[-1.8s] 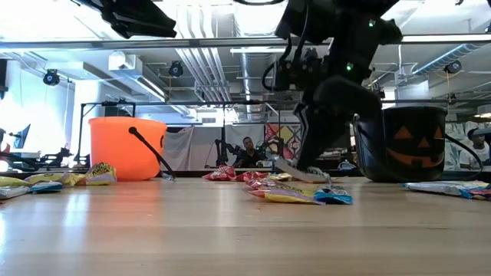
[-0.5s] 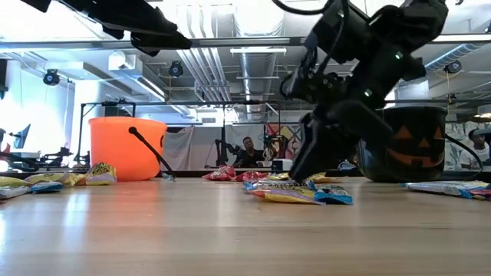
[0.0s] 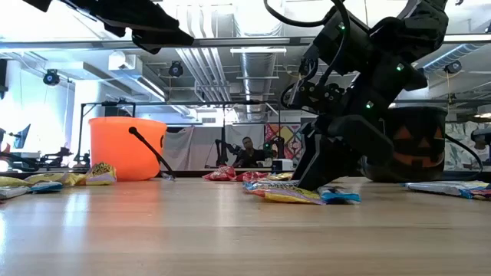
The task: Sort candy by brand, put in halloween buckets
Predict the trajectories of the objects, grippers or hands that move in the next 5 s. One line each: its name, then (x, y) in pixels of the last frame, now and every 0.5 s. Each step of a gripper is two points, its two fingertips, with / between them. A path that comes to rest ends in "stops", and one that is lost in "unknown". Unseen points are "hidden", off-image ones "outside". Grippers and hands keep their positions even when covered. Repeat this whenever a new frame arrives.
white and blue Hershey's bar: (276, 186) (275, 182) (278, 180) (268, 147) (255, 109) (248, 86) (250, 84) (183, 80) (129, 92) hidden hidden
robot's left gripper: (190, 41)/(178, 29) (191, 42)/(178, 30) (196, 68)/(185, 60) (202, 81)/(193, 76) (220, 87)/(215, 82) (230, 79)/(228, 77) (232, 71)/(232, 71) (167, 72)/(167, 72) (125, 83)/(125, 83) (123, 98)/(124, 99) (143, 82)/(145, 81)
robot's right gripper: (301, 205)/(295, 196) (299, 202)/(296, 199) (297, 176)/(296, 176) (285, 152)/(285, 152) (266, 91)/(266, 91) (262, 85)/(262, 85) (263, 86)/(263, 88) (270, 86)/(276, 88) (270, 86)/(277, 89) (267, 89)/(278, 94) (274, 98)/(286, 101)

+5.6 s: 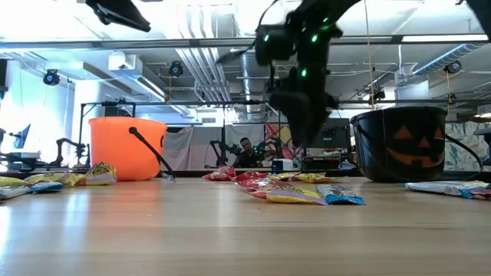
yellow candy packet: (315, 178) (315, 178) (316, 177) (312, 150) (351, 111) (387, 94) (391, 100) hidden hidden hidden hidden
robot's left gripper: (149, 30)/(148, 27) (138, 46)/(137, 45) (136, 39)/(135, 38) (142, 35)/(142, 34) (143, 39)/(142, 38) (143, 38)/(142, 38) (143, 39)/(142, 38) (142, 44)/(142, 43) (142, 44)/(141, 42) (140, 51)/(138, 49) (141, 48)/(139, 46)
robot's right gripper: (299, 150)/(310, 146) (310, 182)/(319, 175) (310, 184)/(313, 182) (306, 156)/(306, 156) (346, 83)/(346, 83) (382, 98)/(382, 98) (392, 105)/(393, 105) (387, 107)/(397, 102) (345, 92)/(355, 90) (258, 100)/(260, 105) (266, 182)/(269, 181)

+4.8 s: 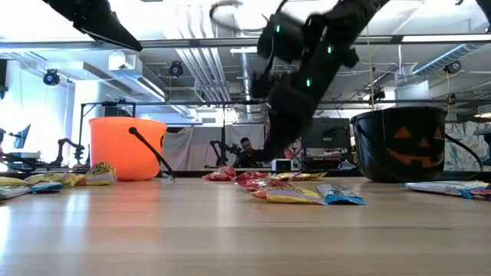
red candy packet: (265, 185) (266, 184) (259, 175) (228, 138) (197, 91) (192, 66) (180, 47) (157, 19) (143, 2) hidden hidden
robot's left gripper: (141, 49)/(139, 47) (141, 48)/(139, 46) (142, 48)/(140, 45) (143, 53)/(141, 51) (158, 59)/(157, 53) (178, 66)/(180, 56) (189, 63)/(190, 59) (180, 60)/(180, 60) outside outside outside
robot's right gripper: (264, 166)/(266, 166) (269, 186)/(271, 184) (270, 184)/(270, 184) (230, 136)/(230, 136) (198, 78)/(198, 77) (196, 53)/(196, 53) (193, 43)/(193, 43) (200, 41)/(207, 39) (225, 62)/(233, 59) (230, 89)/(237, 87) (235, 94)/(242, 92)

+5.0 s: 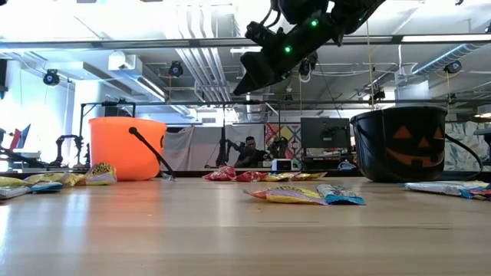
yellow and purple candy packet: (287, 195) (287, 195) (287, 195) (287, 195) (287, 195) (287, 195) (286, 195) (286, 193) (280, 162) (276, 105) (294, 90)
white and blue Hershey's bar: (339, 195) (339, 195) (339, 195) (339, 195) (339, 195) (339, 195) (340, 195) (339, 195) (352, 195) stops
robot's left gripper: outside outside outside outside (113, 36)/(107, 32) (136, 43)/(131, 41) (137, 48)/(133, 46) (141, 49)/(138, 49) (144, 50)/(142, 49) (160, 32)/(156, 32) (185, 51)/(185, 50)
robot's right gripper: (235, 94)/(242, 92) (238, 100)/(245, 98) (244, 103)/(247, 108) (290, 122)/(289, 131) (289, 142)/(287, 147) (273, 154)/(270, 157) (283, 182)/(280, 182) (287, 206)/(284, 204) (283, 181)/(282, 181) (271, 97)/(271, 97) (300, 95)/(300, 95)

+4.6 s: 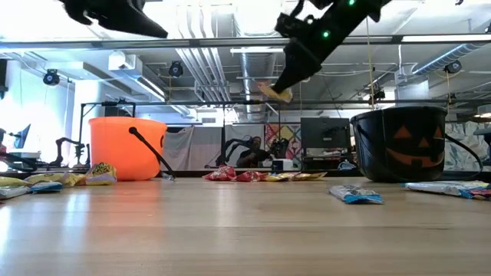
yellow and purple candy packet: (275, 92) (298, 90) (325, 91) (355, 93) (384, 96) (397, 100) (392, 102) (393, 103) hidden hidden hidden
robot's left gripper: (167, 37)/(165, 37) (188, 52)/(188, 51) (198, 70)/(199, 71) (201, 68)/(201, 68) (196, 72)/(196, 72) (193, 74)/(194, 74) (193, 75)/(193, 75) (180, 85)/(180, 85) (189, 47)/(189, 45) (189, 59)/(189, 57) (191, 61)/(191, 60)
robot's right gripper: (275, 93)/(275, 93) (305, 91)/(305, 91) (347, 89)/(347, 89) (386, 95)/(386, 95) (392, 97)/(392, 97) (402, 100)/(403, 100) (399, 98)/(399, 98) (395, 104)/(395, 103) (404, 110)/(404, 110) (404, 127)/(404, 127) (390, 132)/(400, 129)

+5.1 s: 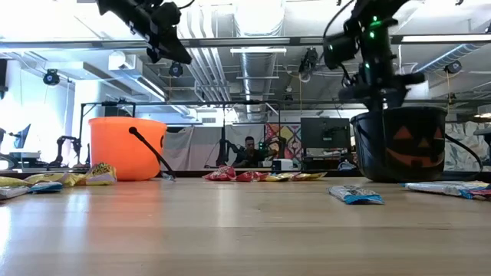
white and blue Hershey's bar: (355, 195) (355, 195) (355, 195) (355, 195) (355, 195) (354, 194) (352, 193) (348, 192) (328, 182) (250, 118) (195, 76)
robot's left gripper: (189, 62)/(189, 61) (175, 64)/(175, 63) (166, 60)/(166, 59) (184, 37)/(185, 35) (179, 12)/(180, 9) outside outside outside outside outside outside
robot's right gripper: (381, 125)/(392, 122) (315, 88)/(325, 92) (325, 71)/(326, 81) (354, 118)/(335, 125) (345, 164)/(319, 165) (368, 184)/(342, 182) (366, 171)/(340, 171) (373, 212)/(351, 209) (338, 180)/(334, 180) (261, 135)/(261, 135) (204, 67)/(204, 67)

